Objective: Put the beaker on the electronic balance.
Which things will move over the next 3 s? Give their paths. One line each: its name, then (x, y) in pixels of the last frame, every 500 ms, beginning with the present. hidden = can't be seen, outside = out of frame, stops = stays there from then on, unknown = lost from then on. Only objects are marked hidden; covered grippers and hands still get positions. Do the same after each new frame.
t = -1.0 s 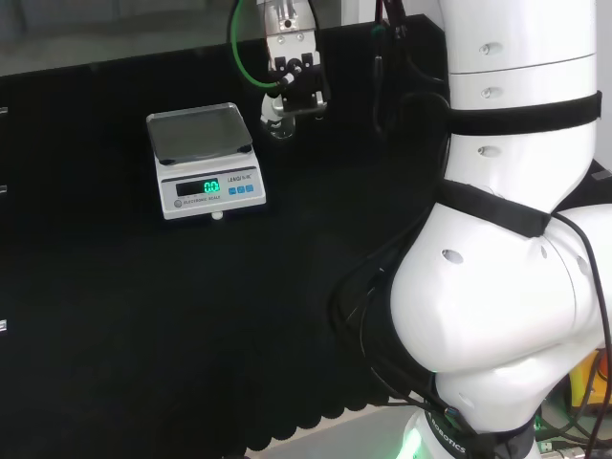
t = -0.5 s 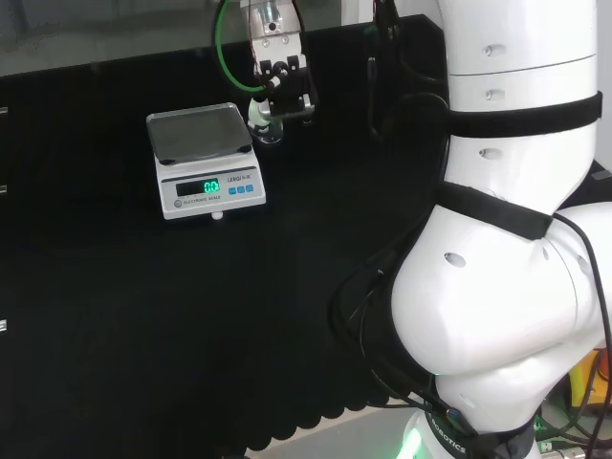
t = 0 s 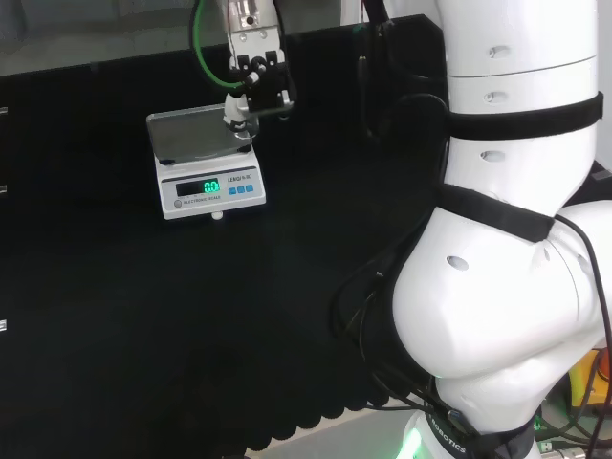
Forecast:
clear glass beaker: (243, 114) (212, 111) (183, 111) (168, 116) (169, 125) (169, 133) (168, 131)
robot's hand: (241, 115) (209, 112) (176, 112) (158, 113) (159, 118) (180, 135) (160, 108)

